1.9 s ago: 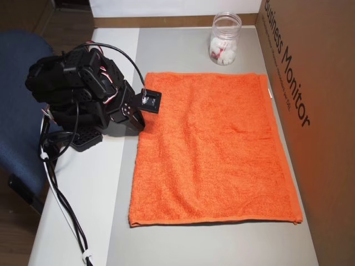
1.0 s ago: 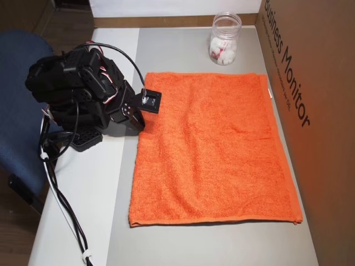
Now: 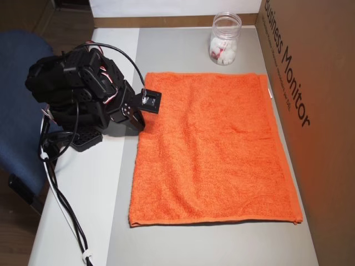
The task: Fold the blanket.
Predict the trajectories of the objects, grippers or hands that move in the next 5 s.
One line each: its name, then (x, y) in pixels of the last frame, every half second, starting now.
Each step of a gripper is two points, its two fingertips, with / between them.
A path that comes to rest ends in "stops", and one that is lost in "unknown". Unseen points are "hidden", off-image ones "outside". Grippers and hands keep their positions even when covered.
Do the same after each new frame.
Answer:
black robot gripper: (144, 129)/(140, 131) (146, 121)/(143, 124) (149, 102)/(146, 104) (155, 79)/(148, 80) (153, 64)/(134, 59) (148, 62)/(131, 59) (143, 61)/(129, 60) (149, 64)/(135, 63) (155, 68)/(141, 67) (156, 74)/(142, 73) (155, 79)/(141, 77)

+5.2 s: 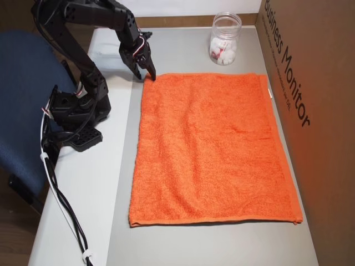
orange towel: (210, 151) (210, 151) (210, 151) (209, 151) (208, 151) (207, 151) (207, 150) (208, 150) (211, 154) (215, 158) (222, 163)
black robot gripper: (154, 80)/(140, 79) (155, 82)/(142, 81) (154, 83)/(145, 83) (151, 84)/(147, 83) (149, 81)/(146, 80) (147, 74)/(145, 72) (154, 68)/(151, 68) (167, 63)/(163, 64) (190, 62)/(186, 63) (213, 63)/(209, 64) (238, 74)/(236, 75)

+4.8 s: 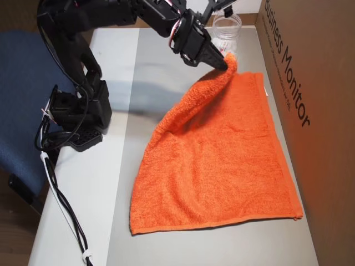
orange towel: (218, 161) (228, 167) (232, 175) (234, 177) (235, 180) (236, 182) stops
black robot gripper: (226, 68)/(224, 69) (256, 85)/(254, 84) (268, 126)/(268, 120) (274, 149)/(273, 142) (279, 173)/(279, 164) (285, 197)/(284, 186) (283, 210)/(284, 194) (281, 223)/(283, 201) (261, 222)/(266, 200) (227, 213)/(239, 192) (194, 203)/(211, 183)

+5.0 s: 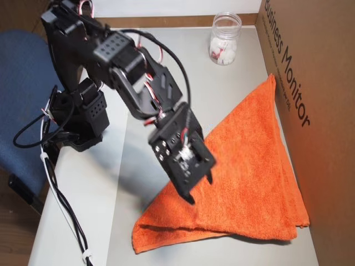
black robot gripper: (194, 203)/(211, 183) (158, 197)/(174, 185) (134, 195)/(148, 191) (133, 201)/(145, 201) (136, 212)/(148, 208) (141, 223)/(156, 214) (141, 216)/(155, 207) (144, 220)/(158, 211) (146, 229)/(161, 221) (146, 231)/(161, 225) (138, 224)/(153, 218)

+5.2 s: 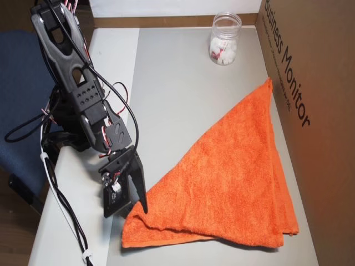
orange towel: (227, 188) (213, 195) (204, 197) (216, 184) (227, 172) (233, 158) (232, 156) (230, 158) (228, 160) (230, 151) (231, 146)
black robot gripper: (131, 221)/(146, 213) (120, 209)/(134, 210) (114, 191)/(131, 192) (159, 152)/(169, 142) (202, 115)/(206, 98) (239, 87)/(237, 75) (244, 82)/(242, 73) (241, 84)/(239, 78) (239, 85)/(237, 82) (235, 78)/(234, 75) (234, 69)/(232, 65)

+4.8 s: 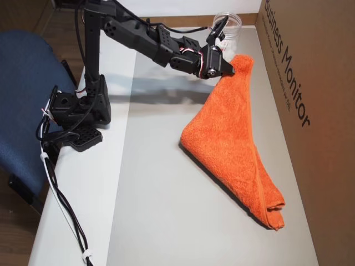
black robot gripper: (235, 73)/(234, 69) (233, 65)/(231, 60) (233, 55)/(230, 50) (228, 53)/(226, 49) (219, 58)/(220, 53) (209, 61)/(212, 57) (195, 63)/(197, 58) (182, 70)/(184, 66) (173, 81)/(174, 77) (170, 87)/(171, 83) (169, 90)/(170, 86)

